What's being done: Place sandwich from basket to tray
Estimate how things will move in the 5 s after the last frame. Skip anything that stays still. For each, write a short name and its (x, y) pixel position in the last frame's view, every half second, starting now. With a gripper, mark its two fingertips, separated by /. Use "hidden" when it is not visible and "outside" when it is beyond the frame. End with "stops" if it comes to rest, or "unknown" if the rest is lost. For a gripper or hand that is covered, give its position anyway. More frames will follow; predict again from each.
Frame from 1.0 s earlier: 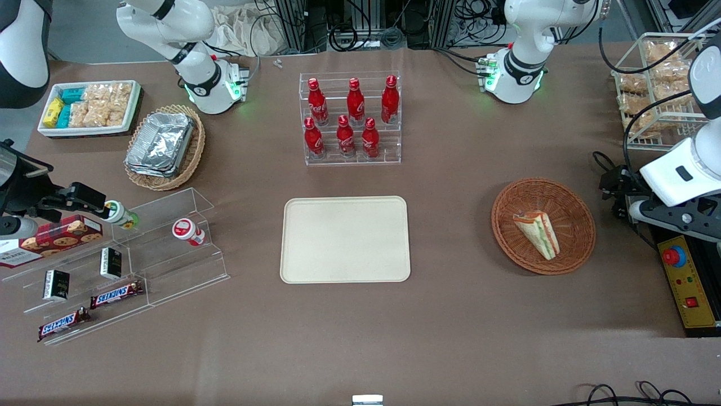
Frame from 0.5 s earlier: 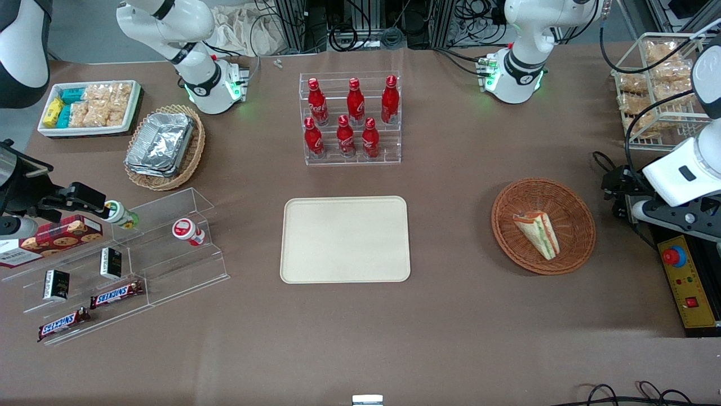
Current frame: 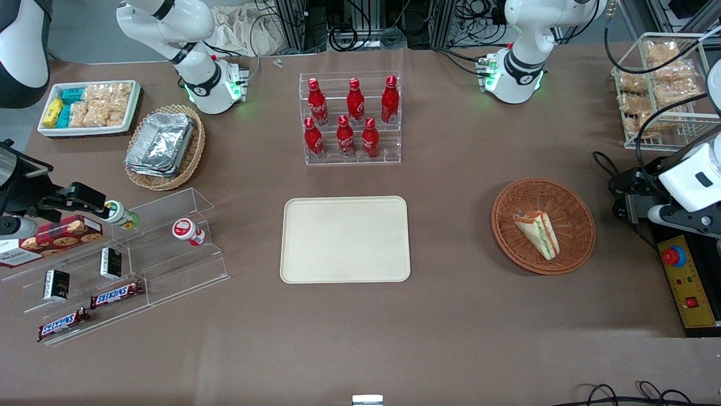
wrapped triangular sandwich: (539, 233) (539, 233) (539, 233) (539, 233) (539, 233) (539, 233) (539, 233) (541, 232) (554, 216) (560, 177) (475, 168)
gripper: (616, 195)/(663, 206) (596, 220)/(635, 213) (574, 229)/(597, 206) (558, 233)/(574, 208) (543, 237)/(559, 213) (539, 238)/(555, 214) (534, 238)/(547, 220) (536, 235)/(542, 226) (555, 222)/(559, 218) (563, 165)/(571, 164) (461, 147)/(470, 147)

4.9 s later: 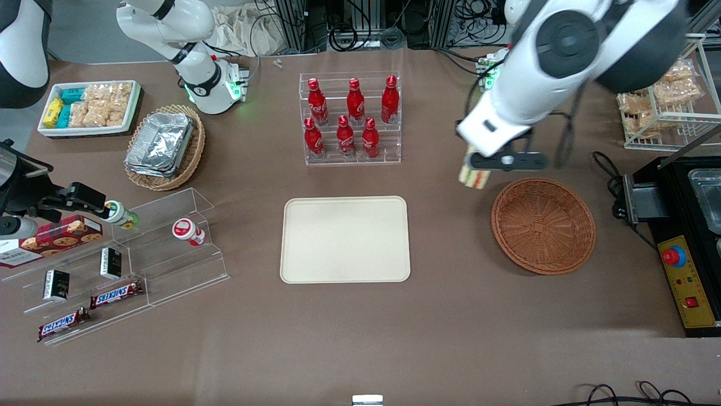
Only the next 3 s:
wrapped triangular sandwich: (475, 168) hidden hidden (393, 240) stops
gripper: (477, 145)/(485, 145) (403, 191)/(410, 191) (384, 228)/(390, 226) (387, 233)/(393, 232) (384, 236)/(401, 233) (389, 230)/(422, 222) (483, 190)/(526, 187)

